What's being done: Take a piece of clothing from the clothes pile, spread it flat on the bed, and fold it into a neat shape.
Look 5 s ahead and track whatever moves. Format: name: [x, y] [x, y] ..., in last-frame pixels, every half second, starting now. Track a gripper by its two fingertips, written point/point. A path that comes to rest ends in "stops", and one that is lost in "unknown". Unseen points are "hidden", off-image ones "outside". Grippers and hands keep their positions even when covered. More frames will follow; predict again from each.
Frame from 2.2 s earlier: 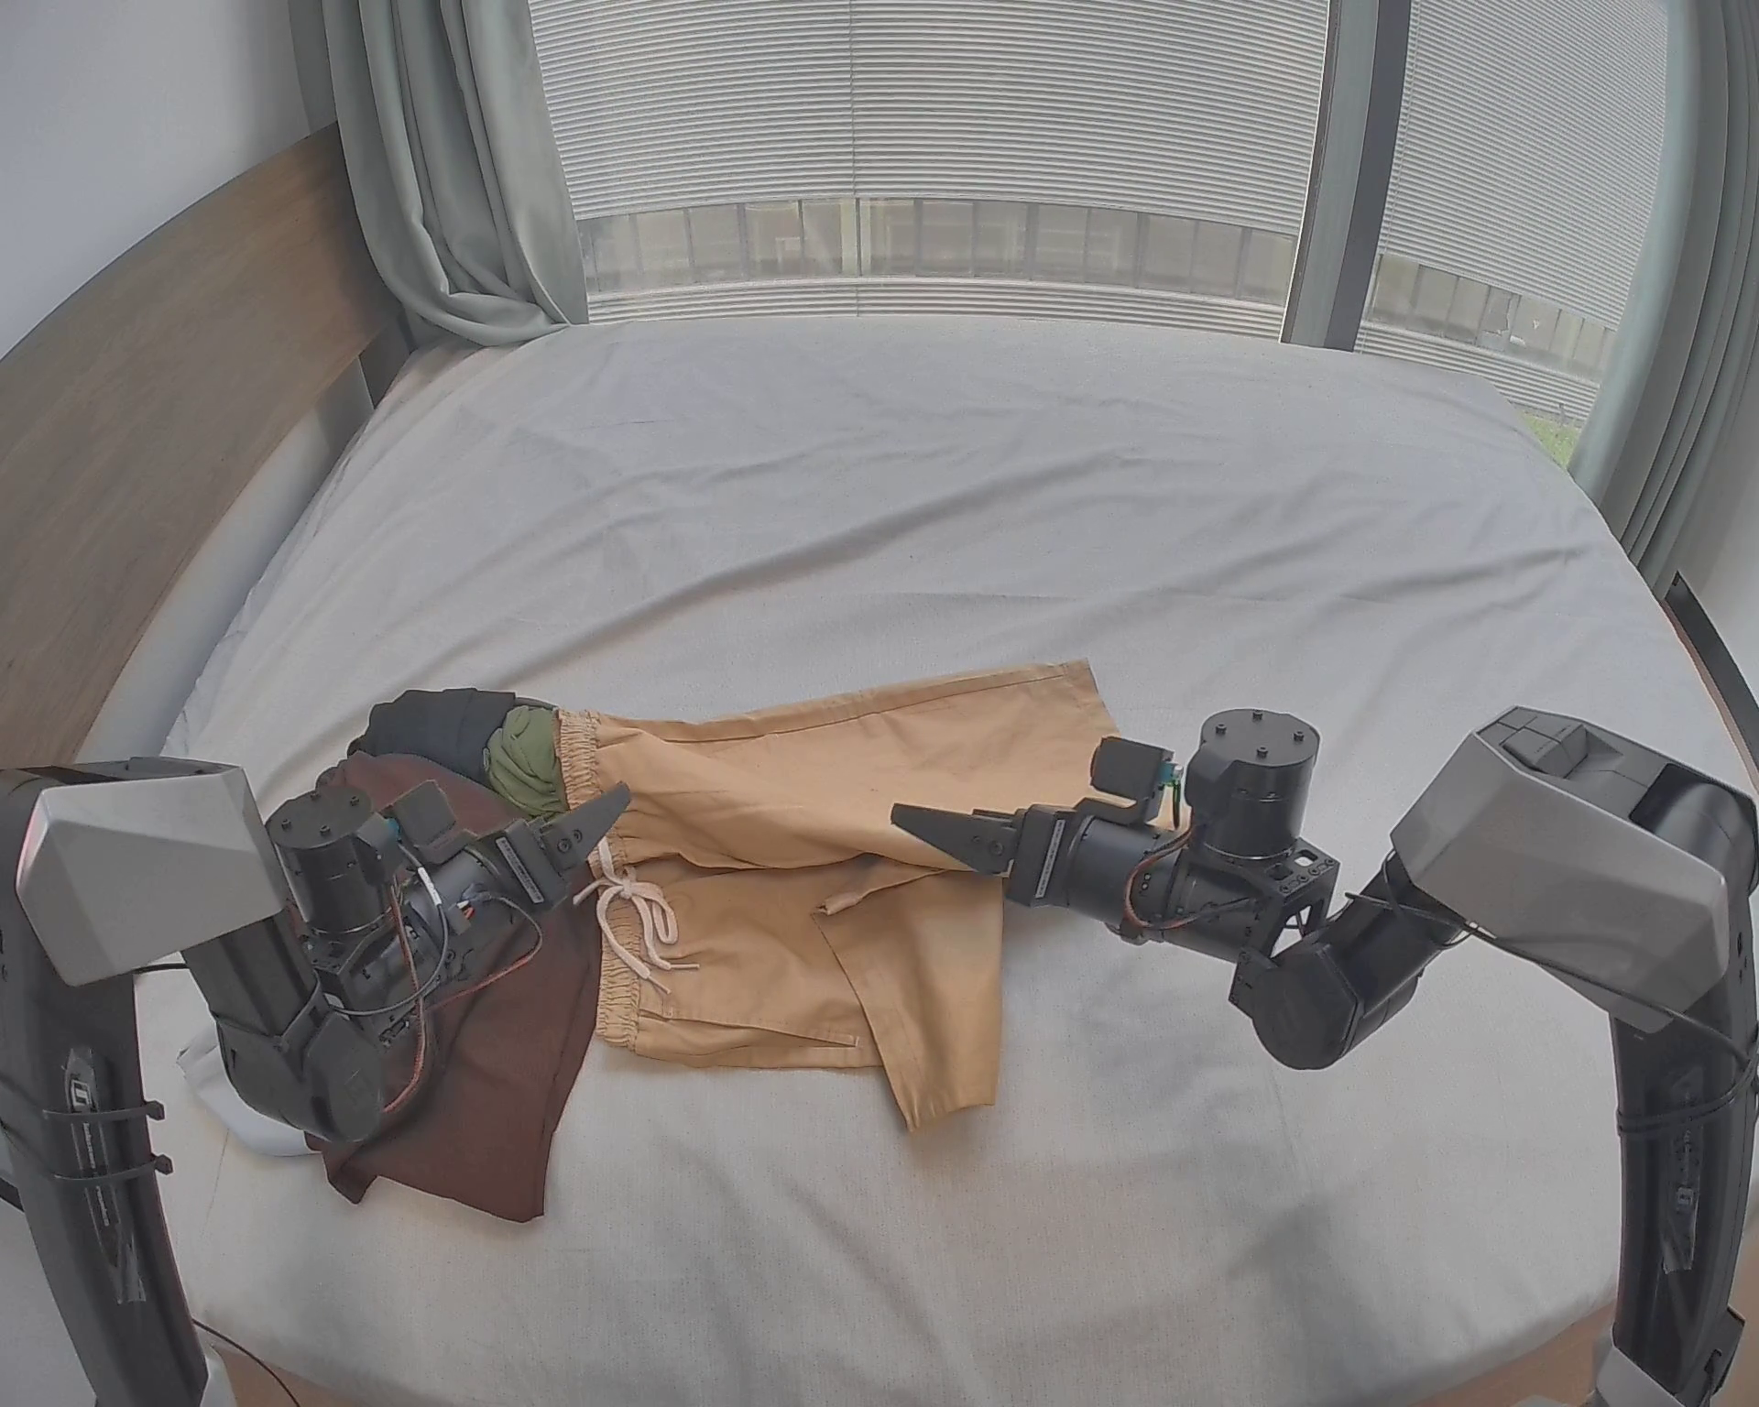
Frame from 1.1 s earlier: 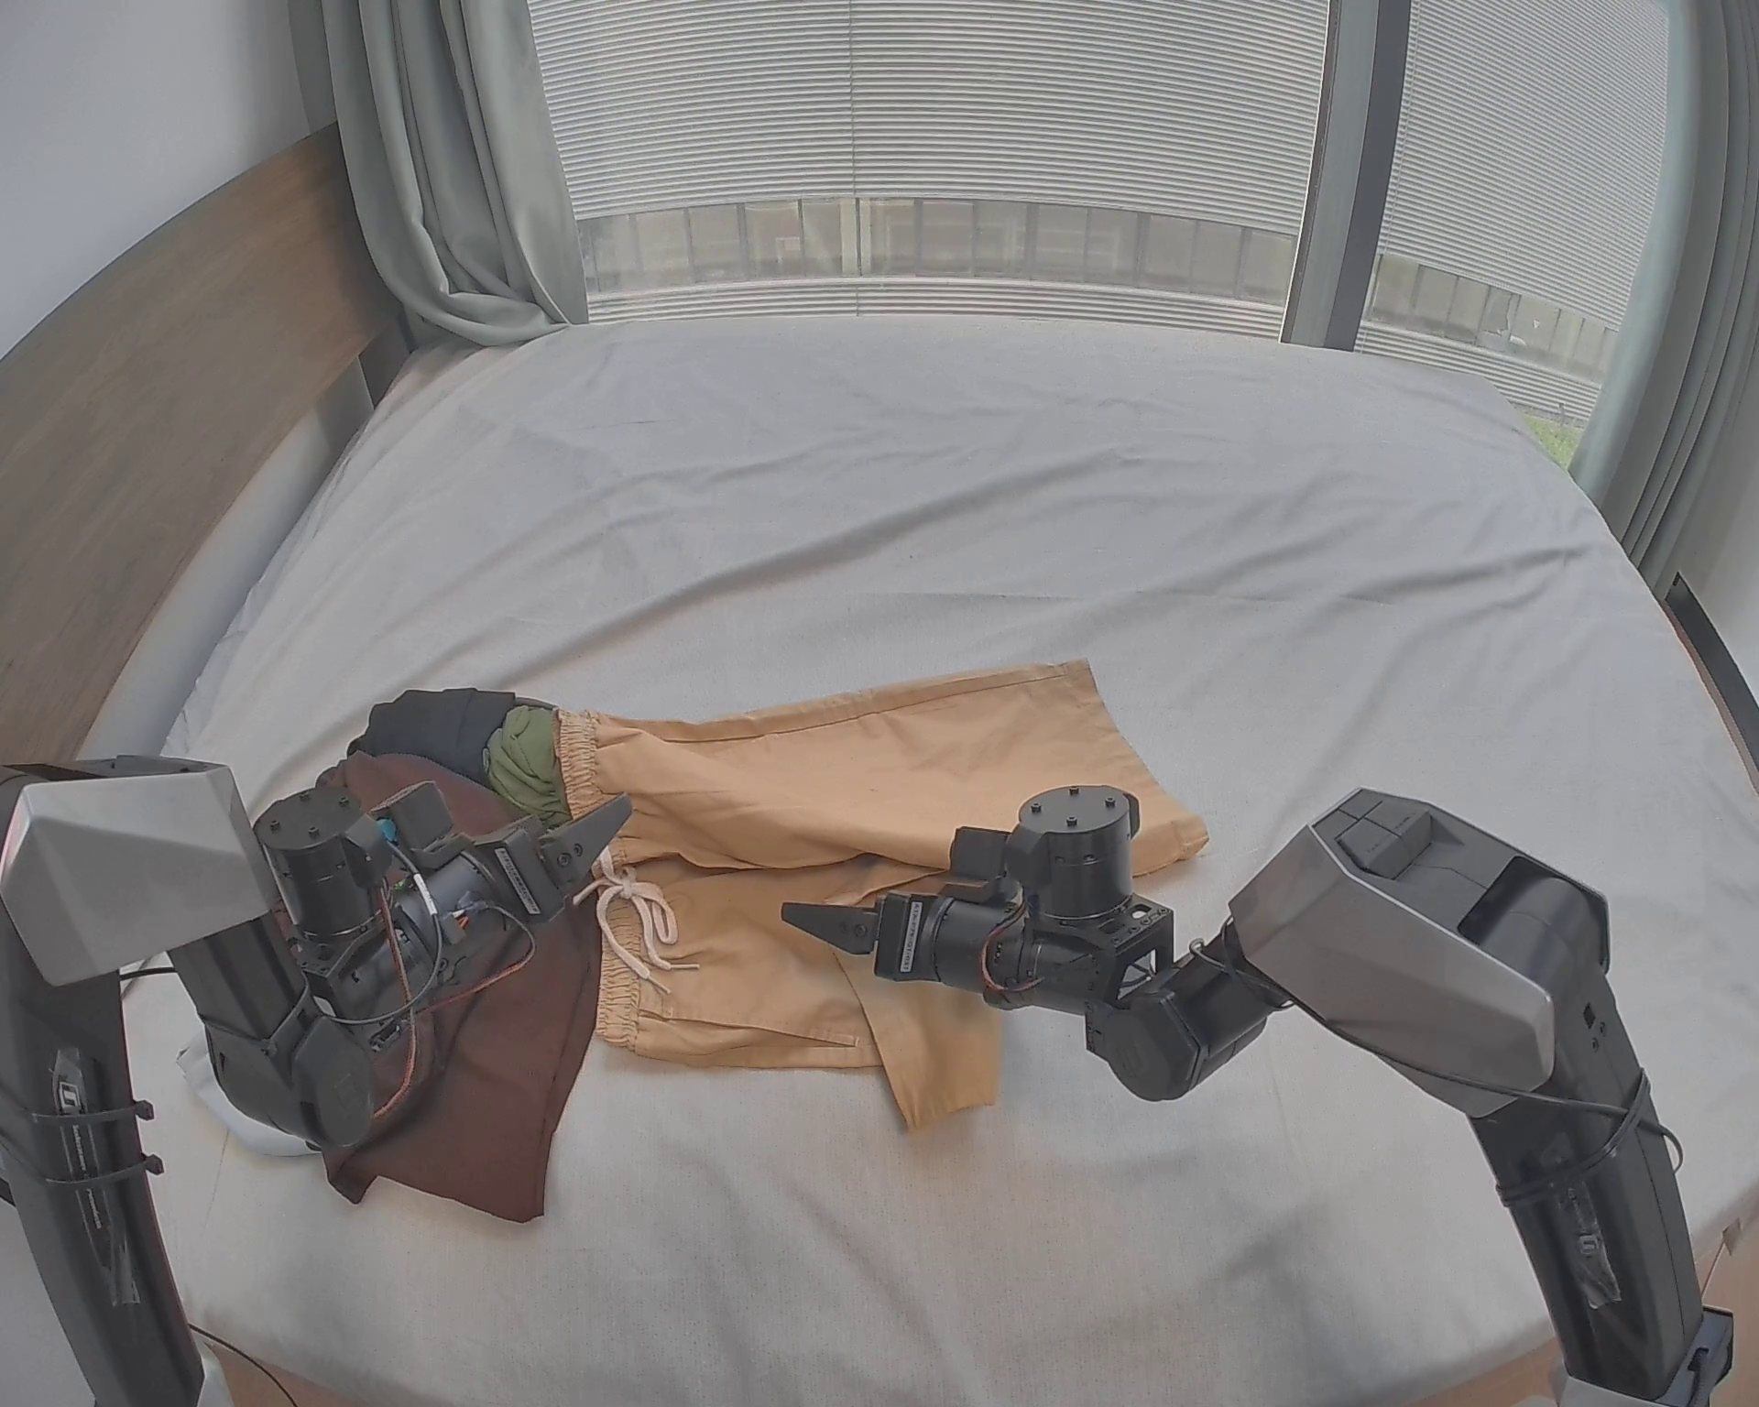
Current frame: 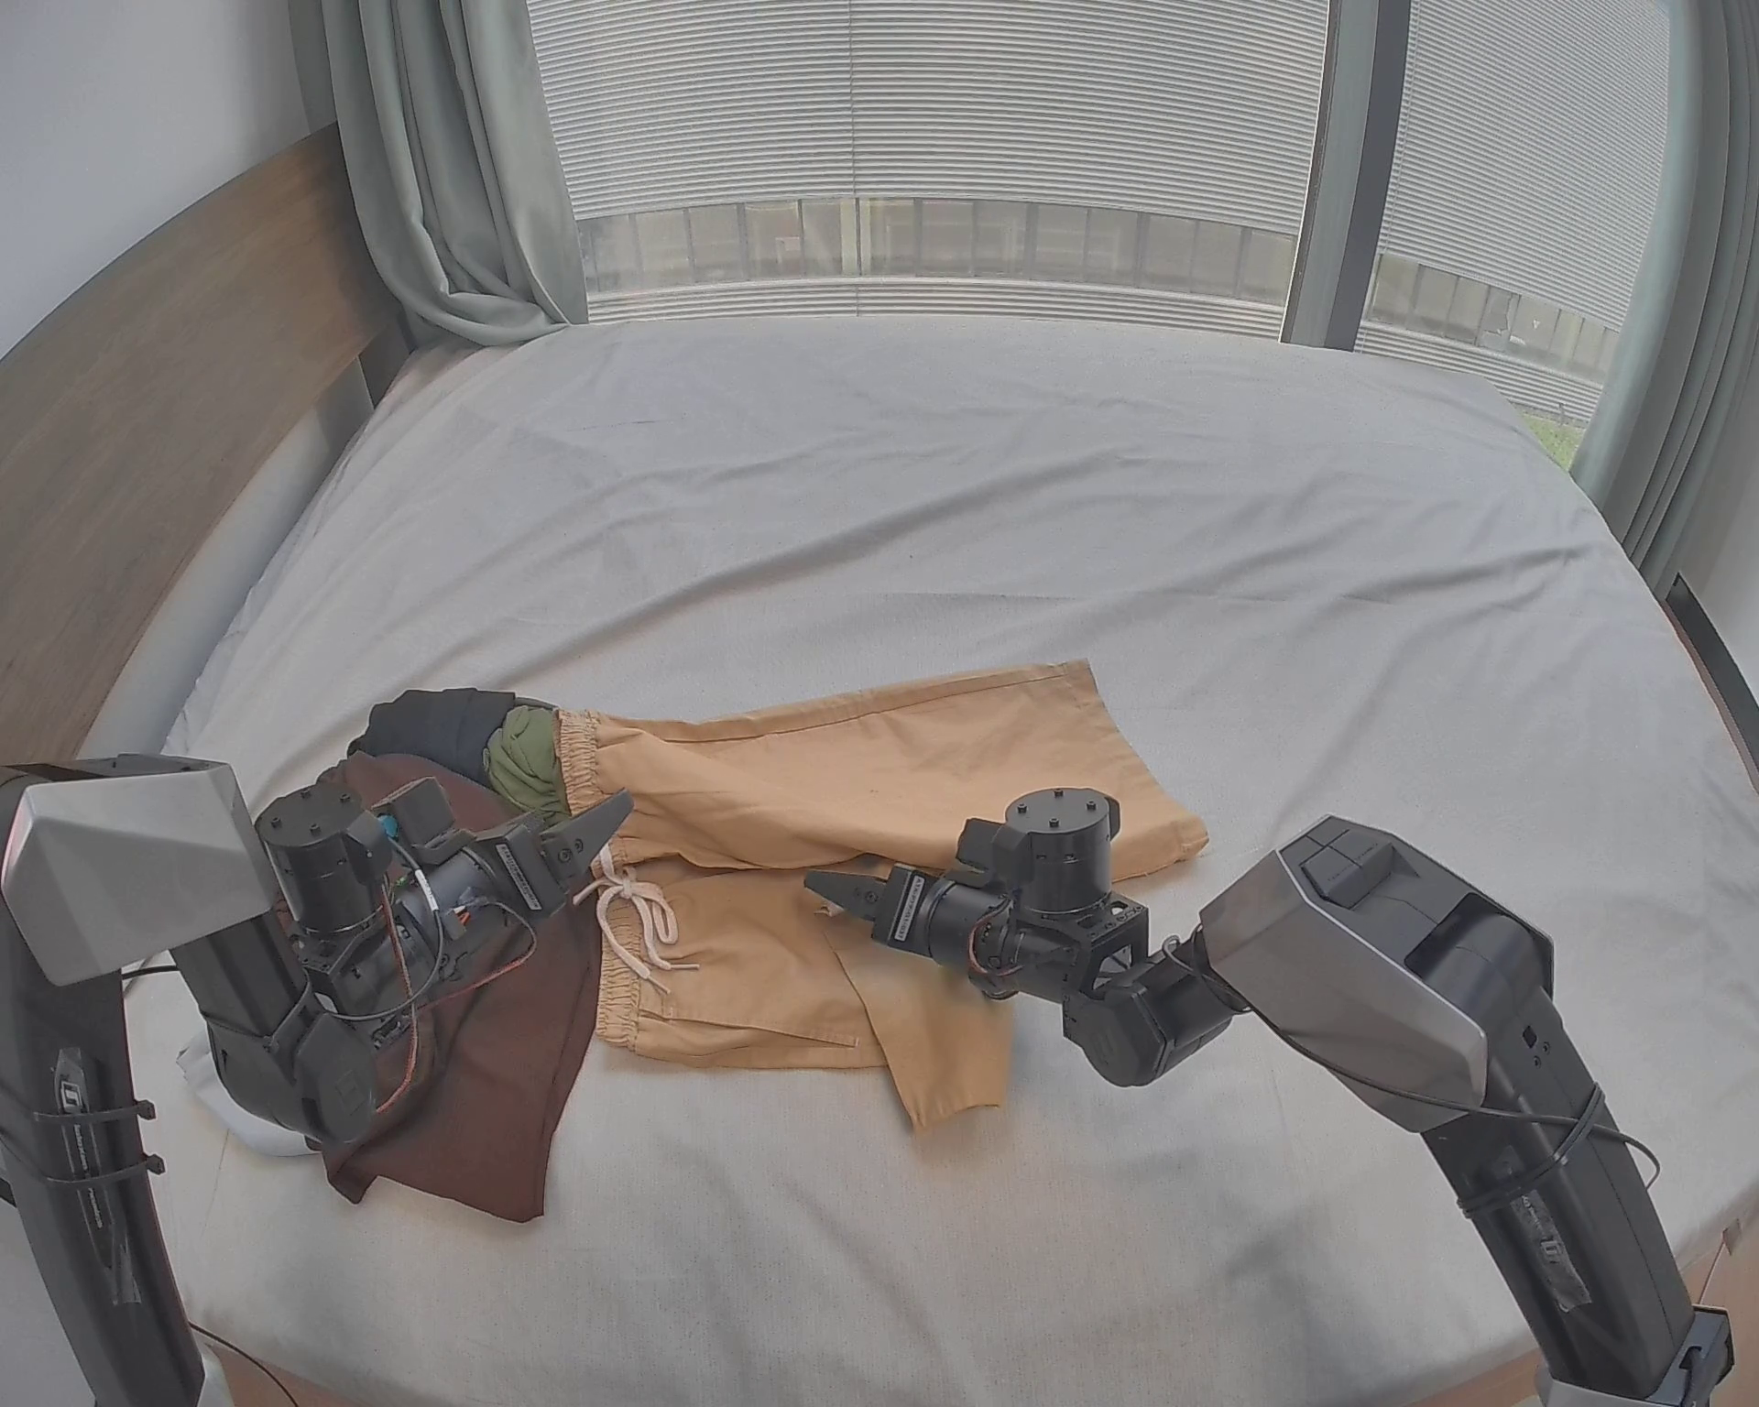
tan drawstring shorts: [858, 868] [860, 868] [866, 868] [881, 874] [896, 879] stops
robot's left gripper: [538, 814]/[624, 797] [538, 811]/[624, 794] [539, 808]/[624, 790] [544, 816]/[630, 799] [546, 823]/[632, 806] [547, 826]/[633, 810] [538, 826]/[623, 808] [534, 880]/[618, 861] [550, 944]/[631, 918] [578, 998]/[661, 975] [597, 1018]/[680, 996]
robot's right gripper: [815, 870]/[885, 893] [863, 887]/[867, 888] [981, 872]/[985, 874] [1123, 853]/[1126, 855] [1188, 849]/[1192, 851] [1207, 830]/[1210, 832] [1194, 785]/[1270, 814] [1206, 803]/[1280, 831] [1189, 821]/[1264, 847] stops

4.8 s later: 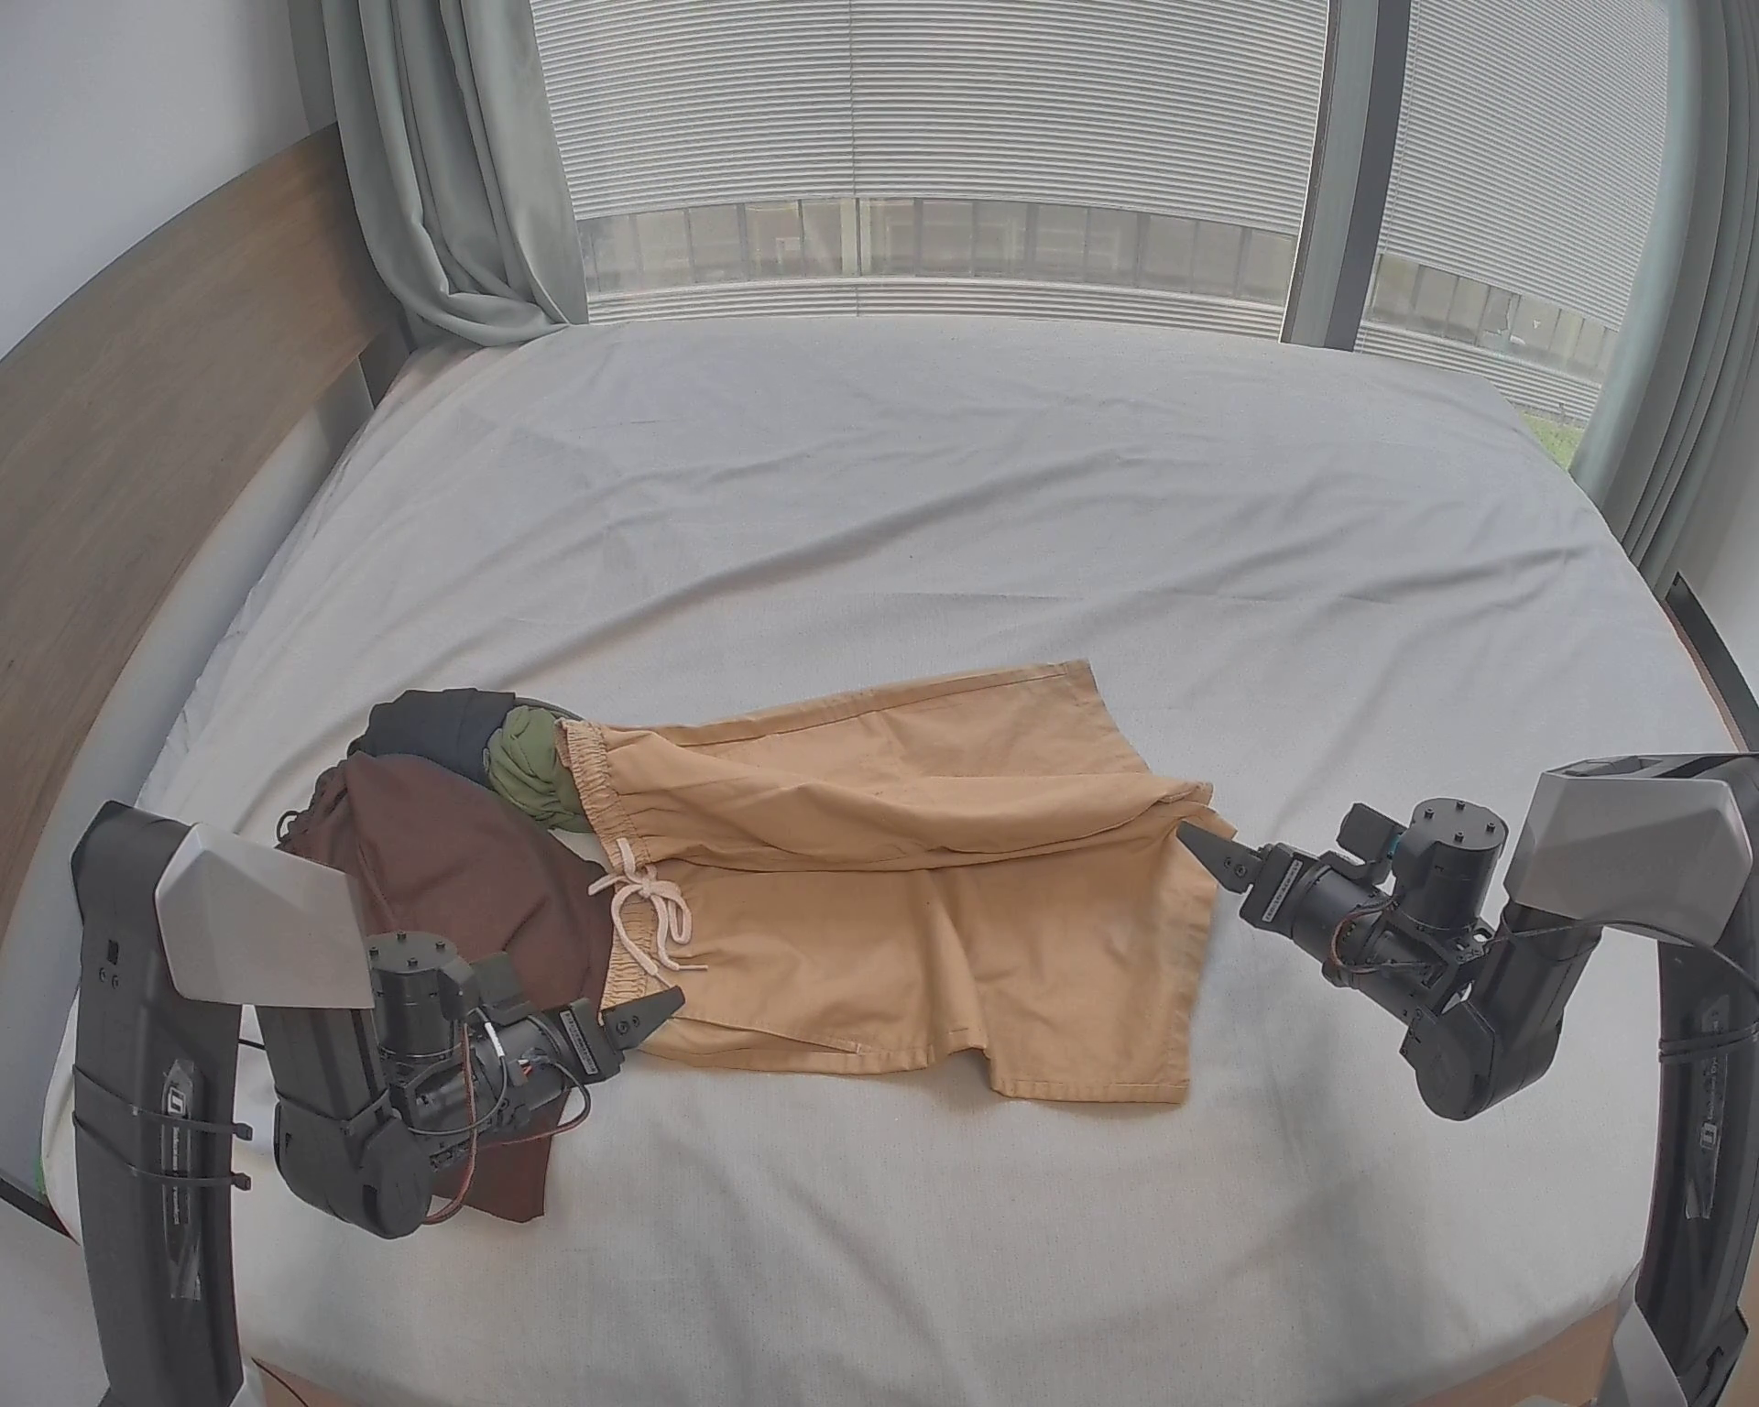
robot's left gripper: [593, 1014]/[676, 992] [605, 1015]/[668, 998] [631, 1006]/[637, 1004] [631, 1005]/[638, 1003] [631, 1003]/[638, 1001] [631, 1001]/[637, 999] [631, 1000]/[637, 998] [631, 999]/[637, 998] [631, 998]/[637, 996] [628, 987]/[635, 985] [607, 1008]/[614, 1006]
robot's right gripper: [1187, 823]/[1263, 849] [1185, 827]/[1260, 854] [1173, 927]/[1252, 947] [1152, 1022]/[1229, 1036] [1108, 1051]/[1184, 1070] [1088, 1042]/[1150, 1077] [1112, 1029]/[1171, 1066] [1128, 1038]/[1165, 1061] [1156, 1057]/[1159, 1059] [1157, 1059]/[1160, 1062] [1182, 1078]/[1186, 1079]

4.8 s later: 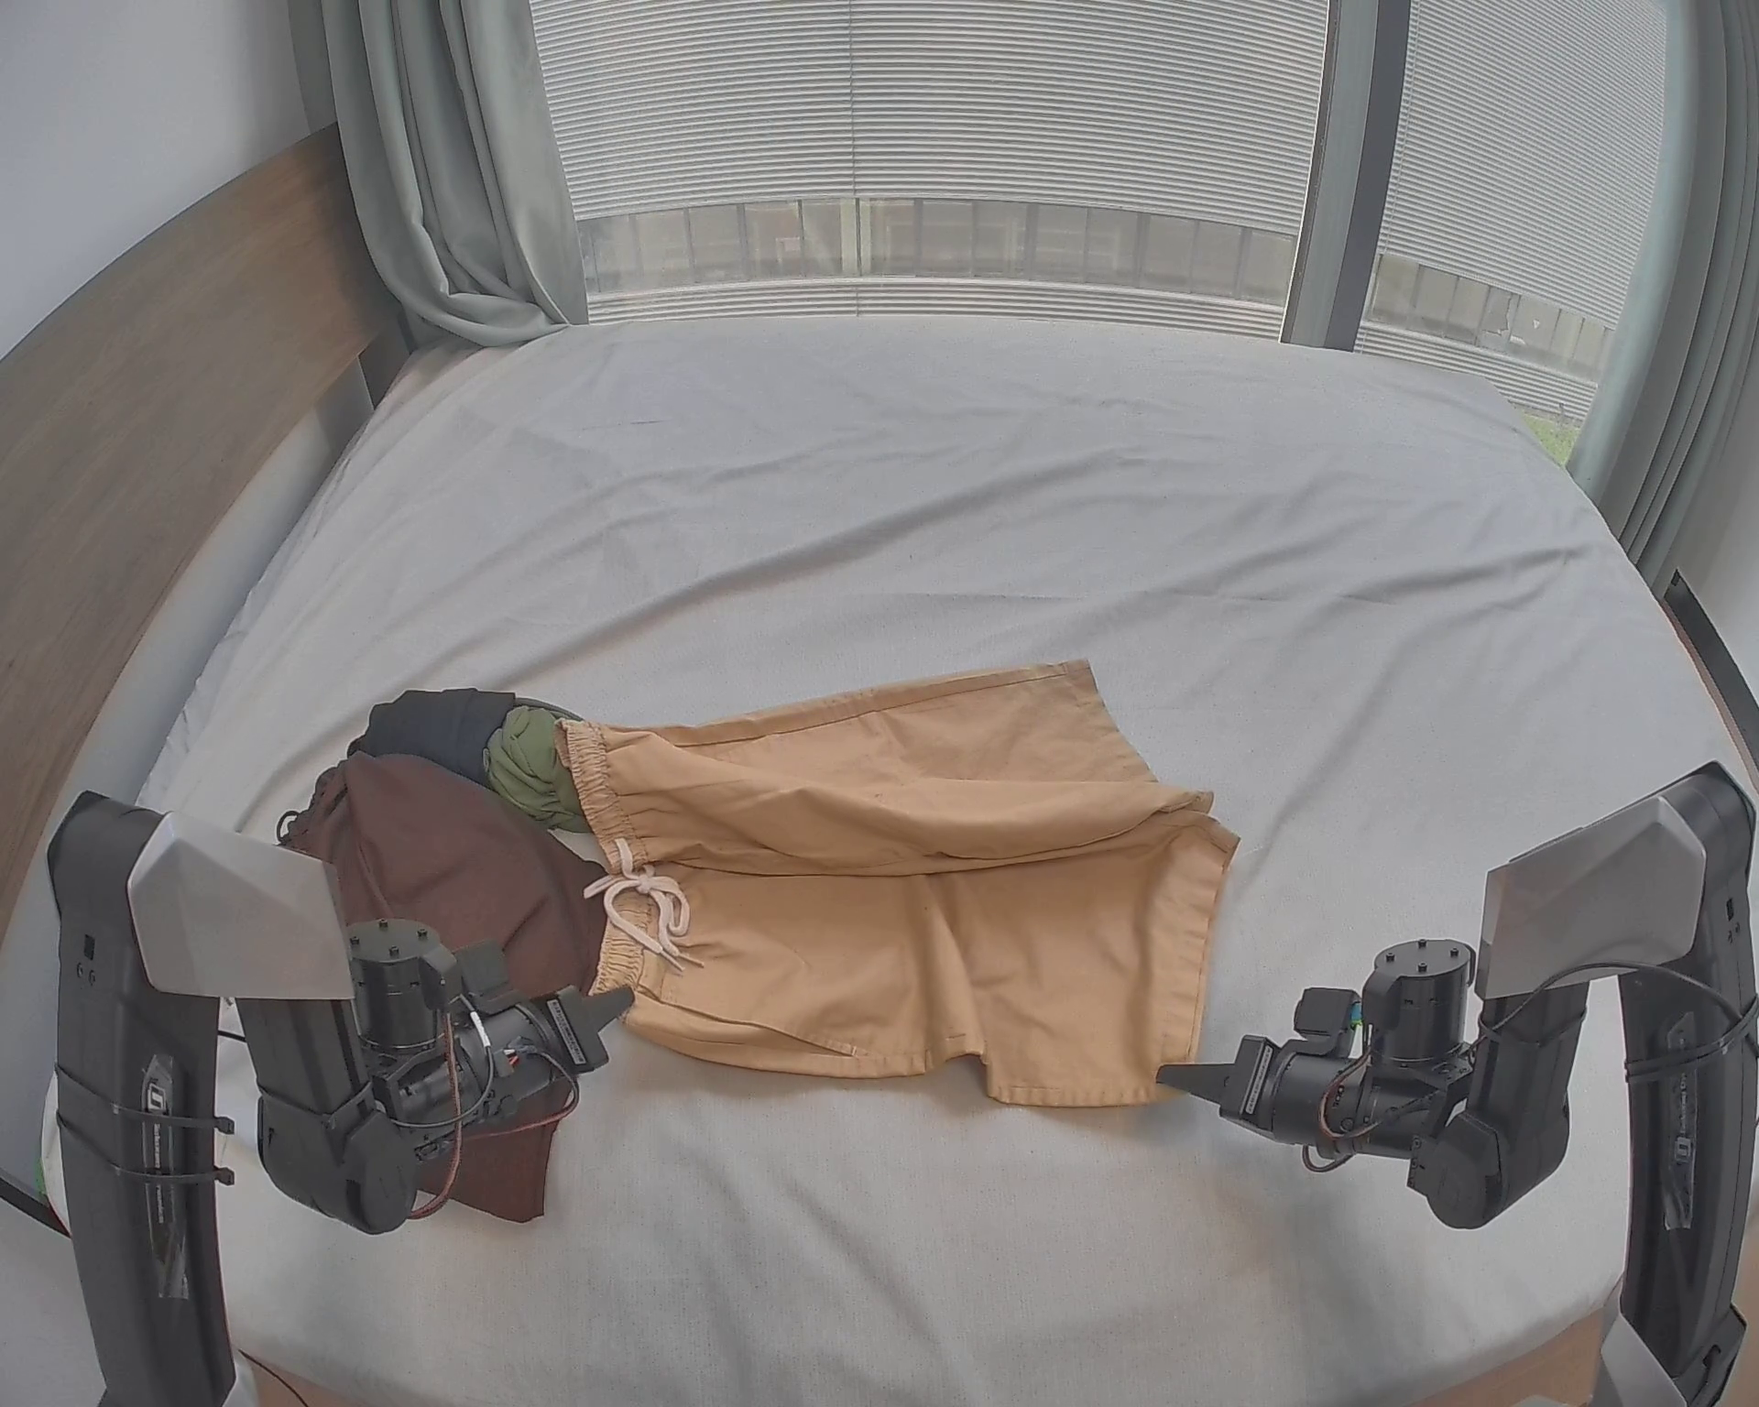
tan drawstring shorts: [910, 885] [910, 924] [908, 957] [906, 976] [904, 983] [896, 964] [885, 924] [885, 897] [891, 873] [901, 849] [908, 832]
robot's left gripper: [622, 992]/[628, 990] [593, 1043]/[600, 1041] [571, 1117]/[578, 1117] [542, 1155]/[549, 1156] [544, 1164]/[551, 1165] [548, 1135]/[554, 1136] [547, 1068]/[552, 1067] [546, 1031]/[551, 1029] [535, 985]/[540, 982] [547, 941]/[552, 937] [544, 888]/[550, 883]
robot's right gripper: [1163, 1068]/[1167, 1070] [1213, 1105]/[1217, 1106] [1246, 1155]/[1250, 1155] [1257, 1184]/[1261, 1184] [1263, 1188]/[1267, 1188] [1265, 1120]/[1268, 1120] [1267, 947]/[1270, 948] [1257, 889]/[1259, 890] [1253, 831]/[1256, 832] [1242, 731]/[1245, 733] [1215, 627]/[1218, 630]

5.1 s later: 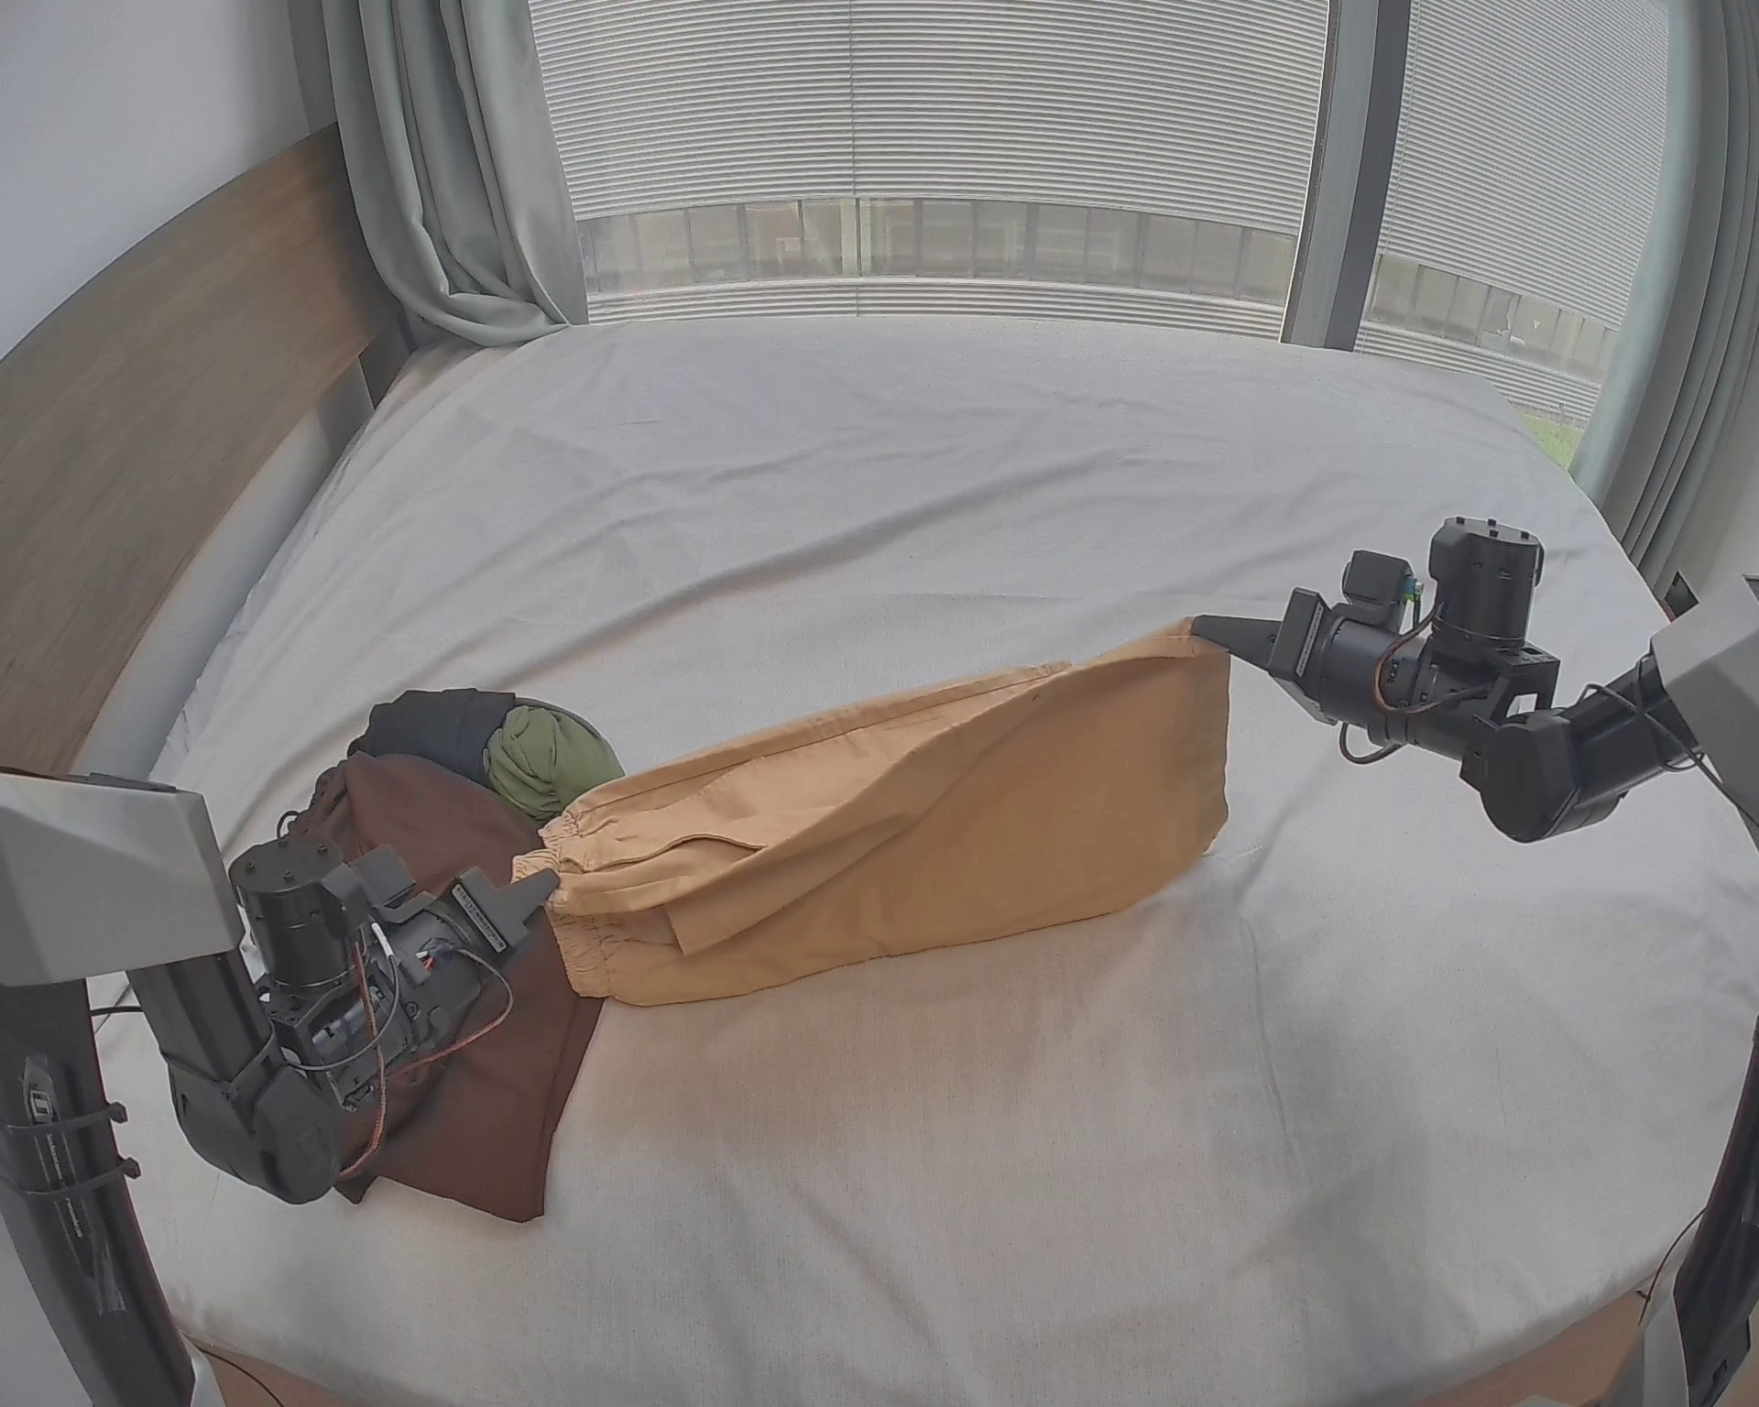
robot's left gripper: [543, 880]/[548, 875] [545, 862]/[550, 857] [546, 850]/[550, 844] [545, 842]/[550, 837] [541, 848]/[546, 843] [496, 862]/[553, 790] [487, 860]/[543, 787] [526, 859]/[595, 794] [551, 847]/[645, 826] [520, 855]/[623, 846] [521, 862]/[624, 854]
robot's right gripper: [1201, 622]/[1204, 625] [1162, 623]/[1165, 626] [1152, 618]/[1155, 620] [1131, 628]/[1135, 630] [1119, 640]/[1123, 642] [1089, 600]/[1159, 640] [1100, 636]/[1171, 678] [1122, 718]/[1192, 754] [1131, 798]/[1199, 827] [1108, 840]/[1176, 867] [1100, 858]/[1165, 888]

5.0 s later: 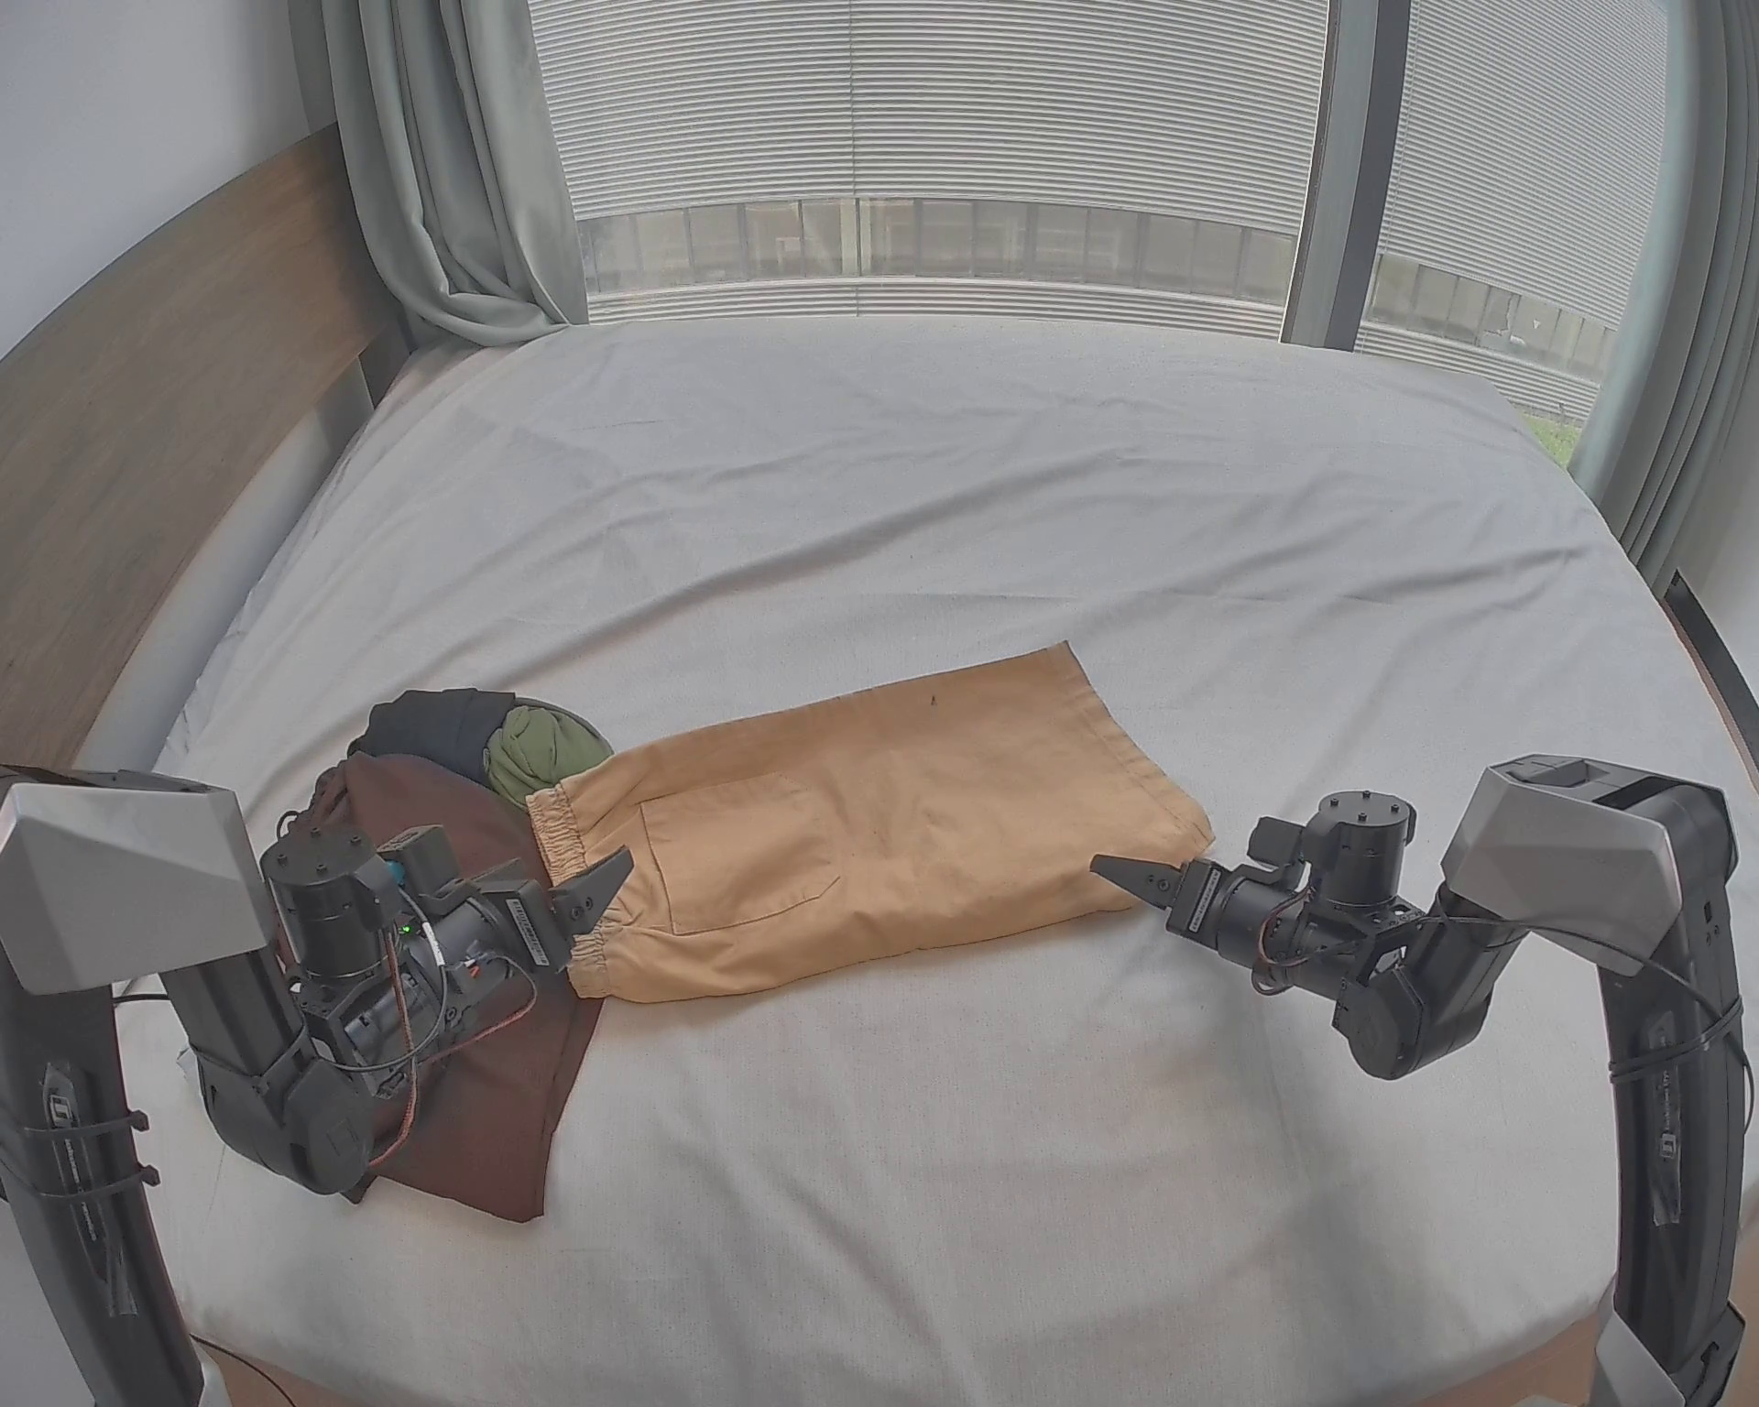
tan drawstring shorts: [879, 827] [879, 827] [879, 827] [895, 847] [911, 868] [926, 888] [998, 959] [1009, 978] stops
robot's left gripper: [521, 862]/[624, 854] [521, 864]/[623, 855] [524, 867]/[625, 858] [526, 871]/[627, 862] [528, 876]/[629, 868] [528, 882]/[629, 874] [536, 898]/[636, 888] [574, 925]/[668, 901] [599, 958]/[693, 935] [612, 1003]/[703, 977] [648, 1019]/[730, 980]
robot's right gripper: [1100, 858]/[1165, 888] [1061, 861]/[1129, 894] [1016, 842]/[1080, 883] [1012, 853]/[1056, 885] [1042, 885]/[1046, 887] [1088, 952]/[1092, 954] [1166, 1024]/[1171, 1025] [1156, 1044]/[1213, 1059] [1127, 1140]/[1216, 1145] [1056, 1064]/[1138, 1059] [1065, 1034]/[1144, 1032]

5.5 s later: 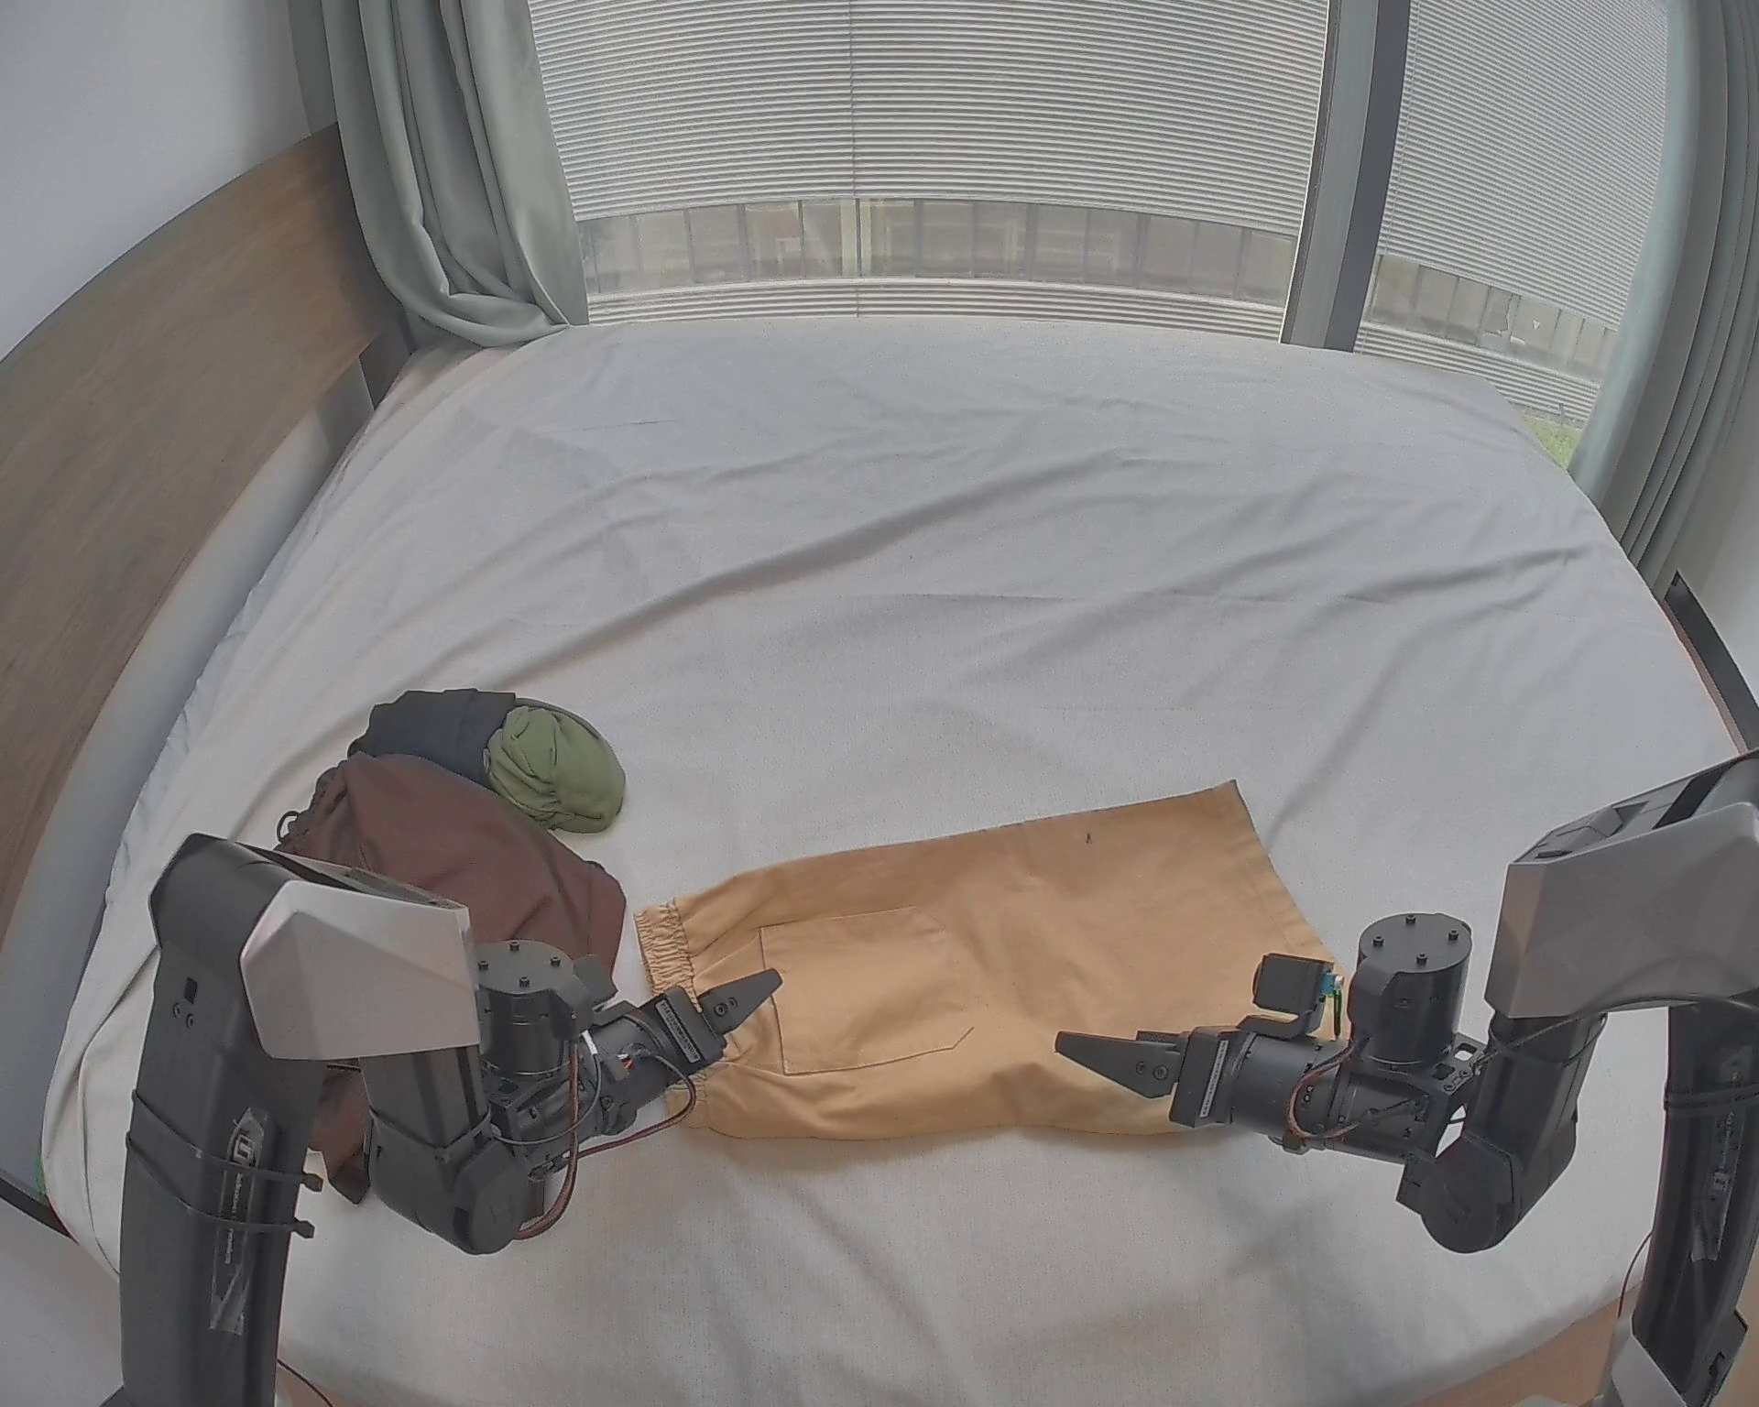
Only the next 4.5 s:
tan drawstring shorts: [1009, 978] [1009, 978] [1002, 981] [983, 985] [928, 989] [860, 989] [858, 989] [891, 980] [923, 976] [948, 970]
robot's left gripper: [694, 1018]/[772, 975] [710, 1007]/[755, 983] [721, 1002]/[730, 996] [700, 995]/[708, 989] [644, 975]/[652, 969] [560, 973]/[567, 967] [601, 950]/[608, 944] [708, 928]/[716, 922] [788, 904]/[795, 897] [850, 902]/[857, 895]
robot's right gripper: [1065, 1033]/[1143, 1031] [1064, 1027]/[1142, 1026] [1089, 998]/[1165, 1003] [1115, 986]/[1188, 997] [1116, 988]/[1189, 1000] [1114, 983]/[1187, 994] [1094, 1001]/[1168, 1008] [1077, 1013]/[1153, 1016] [1077, 1004]/[1153, 1007] [1089, 976]/[1163, 982]

